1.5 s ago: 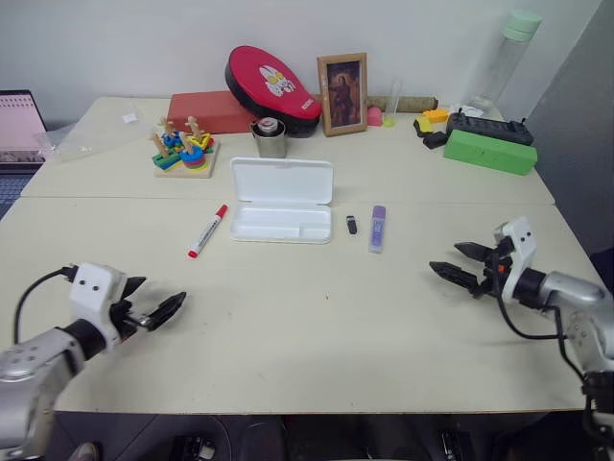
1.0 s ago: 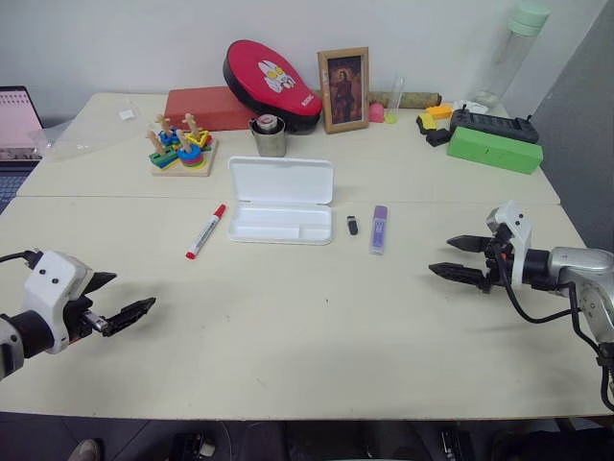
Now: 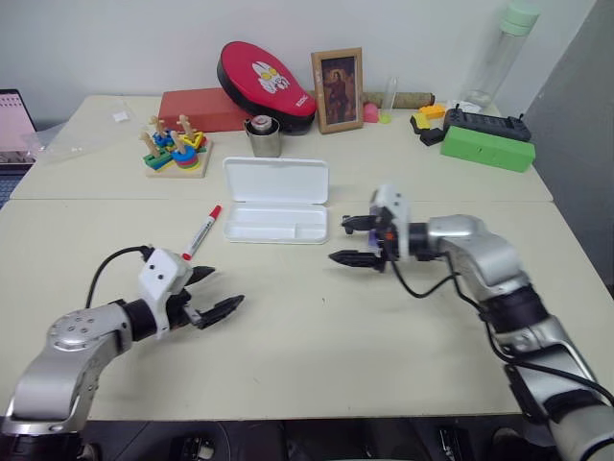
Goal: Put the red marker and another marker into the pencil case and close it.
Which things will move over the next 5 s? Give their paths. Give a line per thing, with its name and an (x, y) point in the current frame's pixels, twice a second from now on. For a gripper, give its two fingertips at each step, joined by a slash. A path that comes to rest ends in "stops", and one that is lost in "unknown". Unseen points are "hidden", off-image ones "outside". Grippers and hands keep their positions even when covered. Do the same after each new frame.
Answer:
white plastic pencil case: (281, 201) (278, 207) (275, 213) (269, 244) (271, 252) stops
red and white marker: (206, 231) (206, 231) (206, 231) (206, 231) (206, 231) (206, 231) (206, 231) (197, 231) (254, 190) (269, 248) (272, 264)
left gripper: (216, 269)/(245, 296) (221, 262)/(253, 286) (226, 255)/(261, 277) (202, 253)/(240, 270) (161, 246)/(203, 255) (179, 240)/(217, 250) (192, 239)/(211, 243) (186, 242)/(197, 244) (230, 193)/(239, 205) (252, 243)/(253, 254) (275, 234)/(280, 258)
right gripper: (341, 224)/(328, 255) (321, 236)/(312, 257) (301, 248)/(295, 259) (295, 281)/(294, 287) (289, 264)/(286, 288) (297, 195)/(282, 236) (298, 186)/(281, 228) (296, 182)/(278, 225) (343, 160)/(331, 202) (358, 172)/(343, 213) (372, 198)/(349, 224)

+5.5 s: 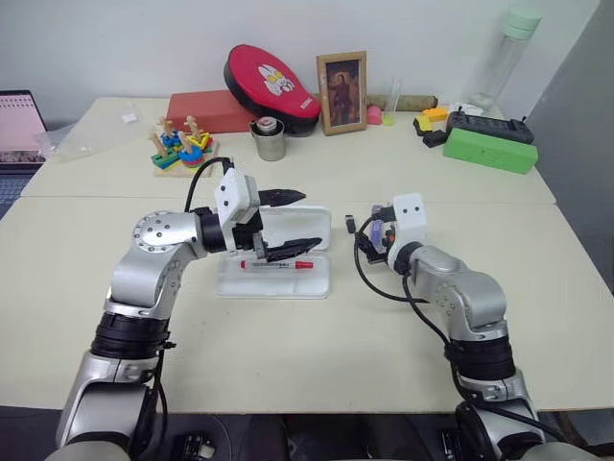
purple highlighter: (377, 230) (376, 228) (368, 206) (286, 202) (246, 278) (248, 285) (252, 285) stops
small black USB drive: (350, 225) (350, 225) (350, 225) (350, 225) (350, 225) (350, 225) (350, 225) (350, 225) (350, 225) (350, 225) (363, 203)
left gripper: (306, 196)/(322, 240) (322, 178)/(348, 215) (300, 189)/(326, 224) (212, 246)/(242, 277) (166, 274)/(205, 302) (165, 275)/(209, 302) (176, 266)/(218, 295) (246, 190)/(284, 221) (258, 181)/(292, 212) (268, 181)/(297, 212) (272, 173)/(304, 205)
right gripper: (390, 230)/(358, 233) (384, 238)/(364, 240) (381, 217)/(367, 222) (312, 208)/(300, 224) (269, 269)/(265, 288) (269, 276)/(265, 294) (269, 253)/(262, 289) (342, 152)/(315, 173) (363, 196)/(340, 205) (362, 220)/(345, 221) (368, 201)/(358, 205)

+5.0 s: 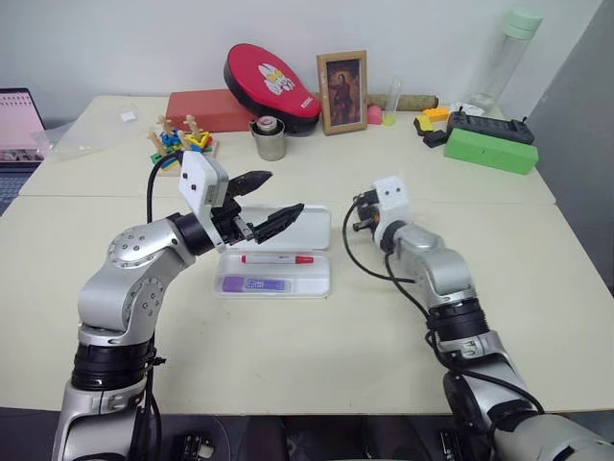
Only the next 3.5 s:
white plastic pencil case: (271, 252) (271, 252) (271, 252) (271, 252) (271, 252) (270, 257) (269, 267) (270, 273)
small black USB drive: (363, 203) (311, 266) (307, 276) (306, 286) (306, 286) (306, 284) (305, 280) hidden
left gripper: (272, 173)/(304, 205) (232, 221)/(259, 255) (231, 237)/(259, 273) (221, 234)/(252, 268) (182, 211)/(222, 235) (152, 202)/(199, 218) (168, 216)/(211, 236) (181, 229)/(222, 248)
right gripper: (368, 201)/(358, 205) (311, 263)/(312, 272) (311, 268)/(304, 279) (302, 248)/(293, 279) (289, 202)/(280, 230) (285, 194)/(279, 200) (280, 228)/(276, 233) (291, 245)/(288, 250)

